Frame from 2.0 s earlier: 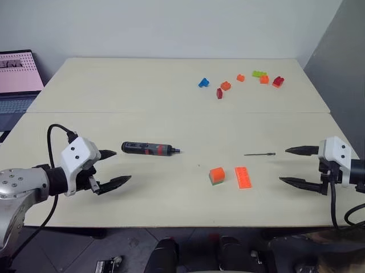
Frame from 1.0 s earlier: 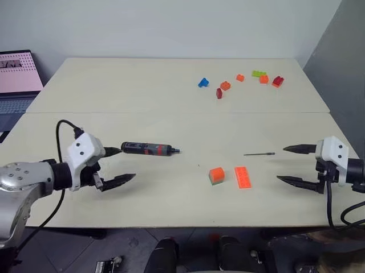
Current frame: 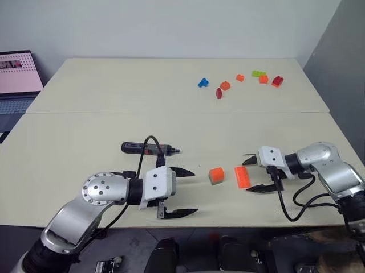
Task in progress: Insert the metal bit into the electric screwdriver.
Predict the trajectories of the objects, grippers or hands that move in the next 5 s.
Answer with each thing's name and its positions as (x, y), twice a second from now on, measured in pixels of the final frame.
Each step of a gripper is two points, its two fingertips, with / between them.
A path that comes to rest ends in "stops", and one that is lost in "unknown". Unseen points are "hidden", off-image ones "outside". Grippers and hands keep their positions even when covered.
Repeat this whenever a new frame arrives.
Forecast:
flat orange brick: (243, 177) (242, 177) (269, 167) (316, 154) (323, 157) stops
orange and green block: (217, 176) (217, 176) (217, 176) (217, 176) (217, 176) (217, 176) (217, 176) (218, 176) (294, 146) (328, 144) (325, 141)
left gripper: (196, 175)/(198, 209) (198, 174)/(203, 208) (204, 167)/(211, 201) (213, 160)/(220, 194) (202, 162)/(208, 196) (182, 166)/(188, 197) (181, 168)/(188, 200) (185, 170)/(192, 202) (210, 164)/(216, 197) (221, 159)/(227, 193) (218, 153)/(225, 185)
right gripper: (242, 164)/(246, 190) (240, 166)/(243, 191) (269, 159)/(265, 177) (317, 149)/(305, 159) (304, 147)/(294, 162) (261, 146)/(253, 170) (219, 163)/(224, 186) (213, 169)/(217, 181) (296, 138)/(288, 147) (330, 139)/(322, 145) (325, 134)/(315, 142)

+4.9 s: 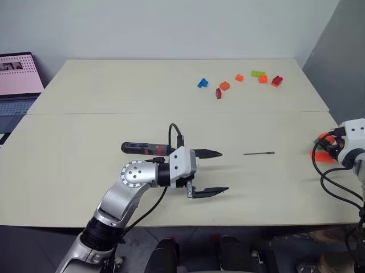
black electric screwdriver: (149, 148) (149, 148) (149, 148) (149, 148) (149, 148) (151, 148) (181, 127) (199, 130) (200, 133) (195, 136) (196, 137)
left gripper: (222, 155)/(229, 188) (199, 145)/(207, 175) (169, 130)/(168, 157) (166, 134)/(163, 158) (166, 140)/(164, 161) (169, 147)/(168, 157) (196, 115)/(201, 123) (205, 111)/(215, 118) (201, 114)/(212, 120) (194, 118)/(205, 125) (195, 119)/(207, 126)
right gripper: (327, 135)/(319, 142) (317, 129)/(299, 142) (265, 136)/(254, 162) (231, 151)/(225, 181) (225, 155)/(219, 186) (224, 158)/(219, 187) (235, 146)/(227, 174) (239, 127)/(228, 155) (243, 125)/(234, 153) (251, 128)/(243, 155) (257, 137)/(255, 160)

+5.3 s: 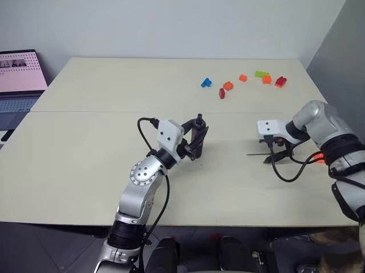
black electric screwdriver: (198, 138) (198, 138) (198, 138) (198, 136) (202, 132) (203, 129) (198, 128) (194, 129) stops
long metal bit: (259, 154) (260, 154) (254, 145) (244, 120) (234, 86) (228, 72) (214, 69) (199, 73) (195, 80) (194, 83) (196, 86)
left gripper: (197, 119)/(209, 126) (197, 119)/(209, 126) (197, 119)/(209, 126) (198, 117)/(210, 124) (201, 113)/(213, 119) (203, 110)/(215, 116) (196, 109)/(208, 115) (192, 111)/(204, 117) stops
right gripper: (259, 142)/(263, 163) (262, 149)/(265, 159) (256, 143)/(256, 148) (245, 122)/(244, 125) (233, 92)/(231, 94) (226, 80)/(224, 82) (212, 77)/(210, 80) (198, 81)/(196, 83) (194, 86)/(192, 88) (194, 89)/(192, 91) (195, 91)/(193, 94)

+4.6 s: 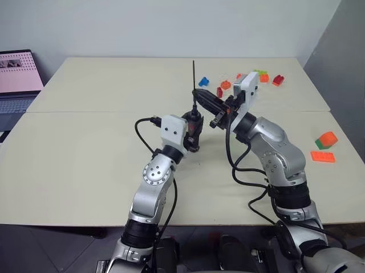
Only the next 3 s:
black electric screwdriver: (194, 129) (194, 129) (194, 129) (191, 127) (180, 115) (176, 127) (175, 136)
long metal bit: (194, 84) (196, 86) (195, 92) (196, 91) (200, 83) (207, 118) (213, 145)
left gripper: (192, 111)/(204, 117) (192, 111)/(204, 117) (192, 112)/(204, 117) (190, 110)/(202, 116) (184, 99)/(192, 108) (186, 119)/(188, 130) (190, 130)/(187, 150)
right gripper: (194, 90)/(192, 92) (196, 92)/(193, 94) (194, 97)/(192, 100) (213, 92)/(202, 104) (240, 92)/(224, 113) (245, 114)/(234, 140) (249, 132)/(242, 162)

